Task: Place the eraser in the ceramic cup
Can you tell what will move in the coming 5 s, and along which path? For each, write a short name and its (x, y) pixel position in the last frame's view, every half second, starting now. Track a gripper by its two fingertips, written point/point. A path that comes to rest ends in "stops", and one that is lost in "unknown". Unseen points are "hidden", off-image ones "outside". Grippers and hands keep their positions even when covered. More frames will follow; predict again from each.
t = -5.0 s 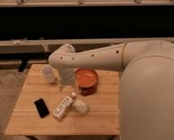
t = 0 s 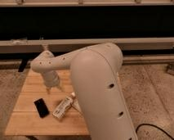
robot's right gripper: (49, 93)/(64, 90) (48, 95)/(64, 92) (48, 96)/(63, 92) (48, 97)/(63, 93) (48, 97)/(63, 93) (47, 98)/(62, 94) (47, 98)/(62, 94) (46, 99)/(61, 94) stops

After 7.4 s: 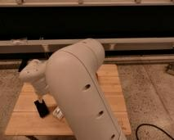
robot's right gripper: (41, 102)/(57, 96) (36, 103)/(51, 96) (34, 106)/(49, 98) (32, 110)/(46, 101) (33, 108)/(47, 100) (34, 107)/(48, 100) (36, 106)/(48, 99) (33, 107)/(49, 98) (30, 109)/(47, 98) (32, 110)/(47, 100) (38, 106)/(43, 103)

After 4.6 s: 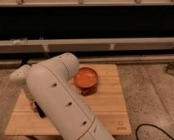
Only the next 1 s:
robot's right gripper: (33, 109)/(46, 101) (40, 105)/(43, 103) (40, 102)/(41, 102)

